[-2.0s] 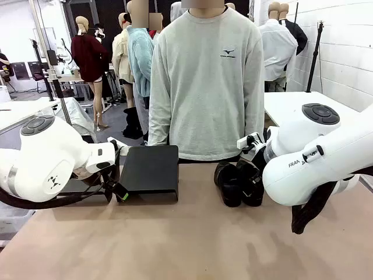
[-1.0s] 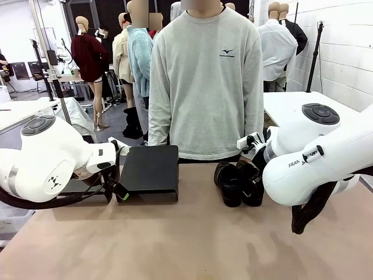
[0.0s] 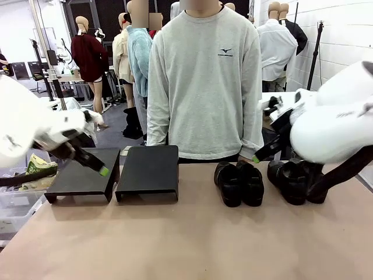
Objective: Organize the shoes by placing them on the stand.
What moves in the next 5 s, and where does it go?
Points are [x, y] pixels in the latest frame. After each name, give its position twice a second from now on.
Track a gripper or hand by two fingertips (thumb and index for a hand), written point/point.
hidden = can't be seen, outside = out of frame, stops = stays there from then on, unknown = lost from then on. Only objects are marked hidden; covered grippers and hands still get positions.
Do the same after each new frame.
black leather loafer: [228, 184] [228, 184] [228, 184] [228, 184] [228, 184] [226, 180] [213, 118] [209, 119] [207, 119] stops
hand on the right: [239, 161]/[242, 167] [239, 161]/[242, 167] [239, 161]/[242, 167] [229, 149]/[228, 162] [224, 160]/[217, 164] [217, 154]/[224, 164] [222, 111]/[217, 125] [220, 112]/[214, 125] [219, 112]/[213, 125] stops
robot's left gripper: [106, 174]/[88, 164] [73, 152]/[61, 148] [60, 142]/[50, 139] stops
robot's right gripper: [274, 149]/[255, 160] [311, 142]/[296, 146] [323, 141]/[310, 140] [323, 141]/[310, 140] [324, 141]/[310, 140] [324, 141]/[310, 141] [324, 141]/[310, 140] [325, 142]/[311, 141] [326, 138]/[311, 138] [310, 129]/[294, 128] [296, 152]/[277, 152]

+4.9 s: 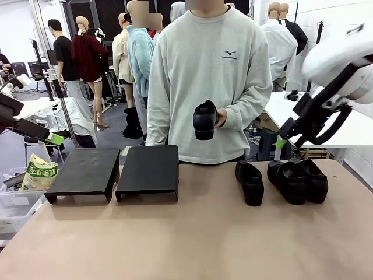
black leather loafer: [205, 120] [206, 119] [208, 118] [208, 116] [208, 115] [212, 117] stops
black leather loafer with white stuffing: [287, 182] [287, 182] [287, 182] [287, 182] [287, 182] [287, 182] [287, 182] [286, 181] [286, 181] [298, 174] [310, 167]
reddish-brown shoe brush: hidden hidden hidden [190, 98] [197, 90] [202, 101] [204, 92] [205, 93] [207, 94] [207, 99] [205, 100]
hand on the left: outside outside outside [190, 91]/[193, 95] [199, 81]/[209, 77] [204, 95]/[215, 95] [202, 88]/[210, 85] [204, 88]/[214, 86] [206, 89]/[217, 87] [208, 93]/[219, 93] [208, 94]/[219, 96]
hand on the right: [217, 113]/[211, 126] [218, 112]/[210, 125] [219, 112]/[208, 124] [220, 111]/[206, 123] [219, 111]/[204, 123] [223, 110]/[198, 123] stops
robot's right gripper: [296, 148]/[278, 148] [295, 163]/[275, 167] [295, 173]/[274, 177] [293, 175]/[272, 180] [292, 175]/[272, 181] [292, 182]/[272, 188] [288, 186]/[273, 190] [284, 187]/[280, 188] [284, 186]/[283, 186] [299, 167]/[298, 167] [308, 172]/[307, 172]

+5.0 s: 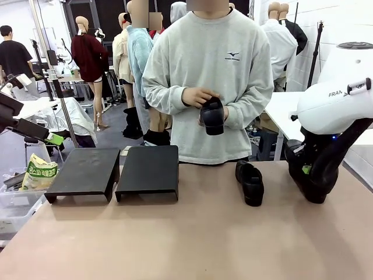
black leather loafer: [212, 115] [211, 113] [208, 106] [211, 104] [213, 106] stops
black leather loafer with white stuffing: [310, 167] [308, 164] [282, 169] [249, 178] [229, 198] [215, 227] [209, 233] [203, 235] stops
reddish-brown shoe brush: [205, 100] [191, 103] [190, 100] [192, 92] hidden hidden hidden [202, 100] [196, 90] [195, 84] [209, 88]
hand on the left: [208, 94]/[219, 96] [191, 91]/[194, 101] [189, 88]/[190, 95] [191, 78]/[194, 82] outside outside outside [203, 89]/[205, 96] [192, 79]/[204, 90] [189, 80]/[200, 89] [202, 81]/[213, 88]
hand on the right: [223, 109]/[199, 121] [223, 108]/[198, 119] [221, 105]/[206, 116] [222, 105]/[206, 113] outside outside outside [223, 104]/[210, 117] stops
robot's right gripper: [308, 172]/[307, 172] [304, 173]/[302, 173] [272, 173]/[270, 173] [229, 184]/[227, 184] [227, 186]/[226, 186] [204, 218]/[202, 218] [200, 231]/[198, 231] [193, 235]/[191, 235] [197, 240]/[186, 242] [201, 229]/[174, 233] [202, 225]/[170, 229]

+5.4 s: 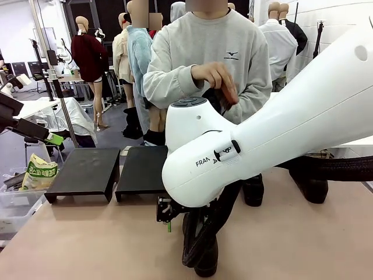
black leather loafer: [210, 107] [209, 108] [208, 108] [208, 110] [207, 111] [207, 111] [209, 112] [208, 109] [207, 106] [208, 99] [212, 103]
reddish-brown shoe brush: [227, 95] [224, 90] [220, 84] [218, 84] [217, 84] [215, 79] [211, 73] [203, 83] [197, 96] [195, 132] [185, 116]
hand on the left: [220, 83]/[232, 88] [217, 81]/[230, 84] [214, 78]/[228, 80] [213, 78]/[226, 81] [212, 78]/[225, 81] [210, 72]/[222, 75] [207, 66]/[218, 68] [200, 74]/[208, 77] [194, 84]/[198, 90] [189, 120]/[196, 125] [179, 106]/[181, 114]
robot's left gripper: [60, 142]/[49, 140] [60, 142]/[49, 140] [60, 142]/[49, 140] [72, 147]/[59, 145] [110, 168]/[90, 167] [110, 176]/[89, 175] [145, 220]/[118, 211] [164, 262]/[133, 250] [176, 259]/[145, 249] [205, 237]/[173, 232] [198, 231]/[166, 229]
robot's right gripper: [202, 225]/[170, 229] [229, 208]/[196, 215] [295, 224]/[265, 228] [304, 219]/[274, 221] stops

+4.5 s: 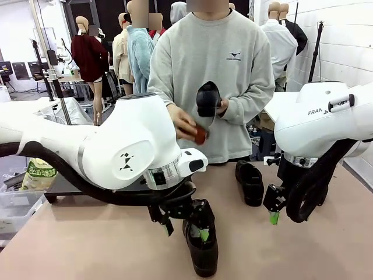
black leather loafer: [208, 99] [212, 103] [211, 101] [215, 105] [210, 103] [212, 103] [213, 102] [213, 101] [213, 103] stops
black leather loafer with white stuffing: [201, 237] [201, 237] [201, 237] [201, 237] [201, 237] [205, 242] [186, 229] [133, 188] [110, 166] [106, 157] [94, 146]
reddish-brown shoe brush: [195, 132] [185, 116] [200, 83] [190, 125] [199, 76] [206, 110] [207, 129] [199, 123] [202, 124] [213, 128] [197, 133]
hand on the left: [189, 120]/[196, 125] [179, 106]/[181, 114] [195, 73]/[202, 74] [187, 114]/[191, 125] [192, 66]/[199, 67] [197, 106]/[205, 112] [198, 127]/[206, 136] [191, 121]/[201, 132] [196, 122]/[204, 133] [207, 128]/[214, 137] [191, 127]/[193, 140]
hand on the right: [221, 103]/[214, 113] [224, 104]/[214, 114] [223, 104]/[200, 110] [227, 104]/[203, 112] [223, 104]/[198, 110] [224, 104]/[200, 111] [225, 104]/[204, 112] [225, 104]/[211, 114] [225, 105]/[214, 115] stops
robot's left gripper: [205, 237]/[173, 232] [198, 231]/[166, 229] [199, 234]/[168, 234] [200, 240]/[170, 241] [197, 245]/[182, 245] [194, 247]/[193, 247] [188, 246]/[187, 246] [116, 200]/[114, 200] [88, 170]/[87, 170] [91, 170]/[89, 170] [84, 152]/[83, 152]

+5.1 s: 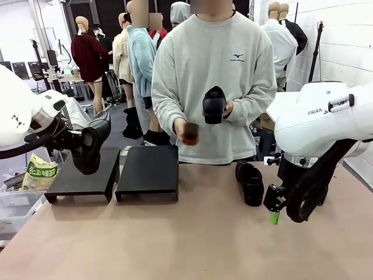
black leather loafer: [214, 105] [212, 105] [216, 110] [216, 112] [217, 114] [217, 118] [218, 132] [218, 150] [218, 175] [218, 181] [219, 182]
black leather loafer with white stuffing: [91, 143] [63, 142] [64, 146] [66, 150] [69, 155] [71, 159] [69, 160] [67, 162] stops
reddish-brown shoe brush: [190, 134] [226, 134] [167, 117] [172, 120] [177, 123] [181, 124] [181, 122] [182, 120] [187, 120] [193, 121] [195, 121]
hand on the left: [184, 126]/[185, 140] [223, 138]/[226, 144] [180, 117]/[171, 127] [177, 119]/[175, 129] [175, 121]/[178, 132] [173, 123]/[180, 133] [173, 122]/[179, 131] [173, 121]/[180, 129] [178, 120]/[186, 130] [185, 120]/[193, 131] [187, 120]/[195, 130]
hand on the right: [226, 106]/[216, 116] [224, 106]/[217, 116] [228, 108]/[205, 115] [228, 107]/[205, 116] [227, 105]/[205, 117] [226, 106]/[205, 120] [220, 115]/[206, 126] [215, 128]/[206, 137] [213, 153]/[205, 161] [214, 161]/[205, 165] [214, 163]/[206, 165]
robot's left gripper: [81, 151]/[80, 152] [52, 149]/[50, 149] [51, 152]/[50, 152] [58, 157]/[57, 157] [64, 164]/[63, 164] [58, 164]/[57, 164] [55, 165]/[54, 165] [55, 167]/[54, 167] [59, 165]/[49, 167] [61, 155]/[40, 157] [57, 153]/[32, 155]

